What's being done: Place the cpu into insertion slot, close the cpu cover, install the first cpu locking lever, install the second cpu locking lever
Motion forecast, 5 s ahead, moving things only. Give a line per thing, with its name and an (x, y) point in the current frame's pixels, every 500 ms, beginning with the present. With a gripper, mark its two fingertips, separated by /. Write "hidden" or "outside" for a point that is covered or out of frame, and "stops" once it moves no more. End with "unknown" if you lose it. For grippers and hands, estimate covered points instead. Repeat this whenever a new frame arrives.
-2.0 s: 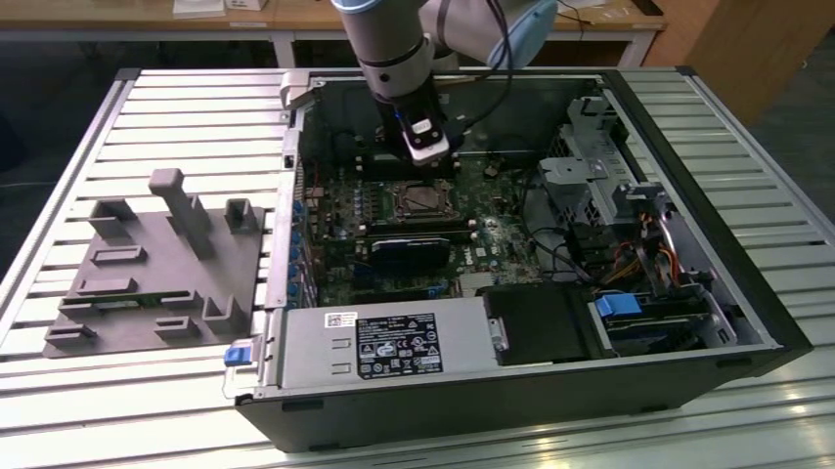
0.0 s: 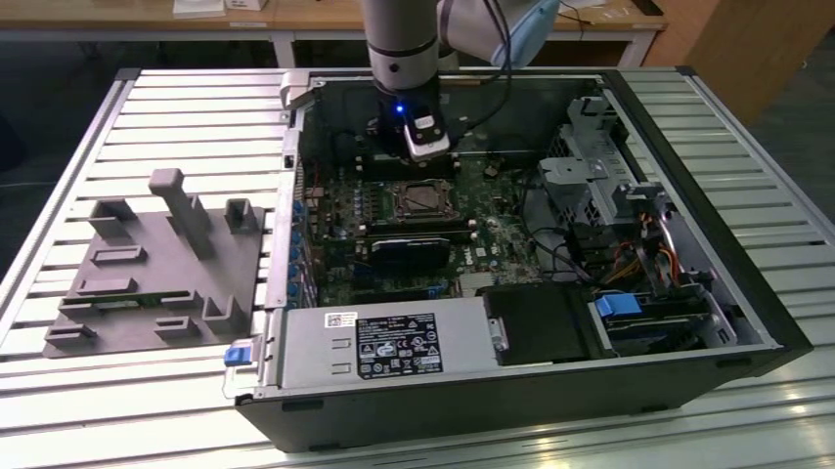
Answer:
gripper: (418, 179)/(418, 179) (417, 180)/(417, 180) (417, 178)/(417, 178) (418, 176)/(418, 176) (419, 181)/(419, 181) (420, 185)/(420, 185) (421, 191)/(421, 191) (423, 196)/(422, 196) stops

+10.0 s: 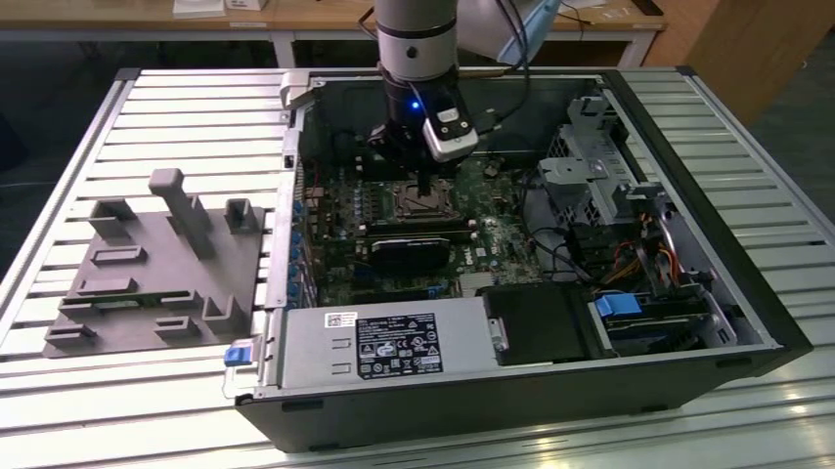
gripper: (427, 197)/(427, 197) (428, 199)/(428, 199) (429, 203)/(429, 203) (429, 208)/(429, 208) (428, 210)/(427, 210) (425, 211)/(425, 211) (422, 214)/(422, 214) (420, 217)/(420, 217) (417, 220)/(417, 220) stops

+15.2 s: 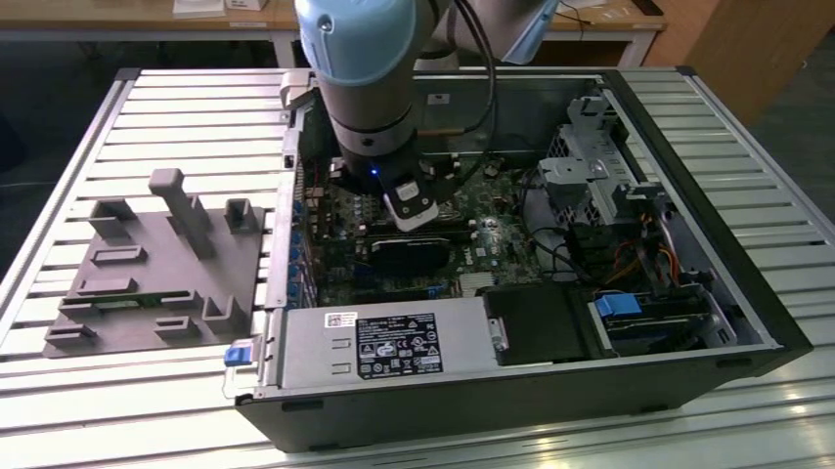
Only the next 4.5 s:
gripper: (392, 208)/(392, 208) (394, 206)/(394, 206) (405, 205)/(405, 205) (417, 204)/(417, 204) (423, 203)/(423, 203) (424, 201)/(423, 201) (424, 203)/(424, 203) (424, 202)/(424, 202) stops

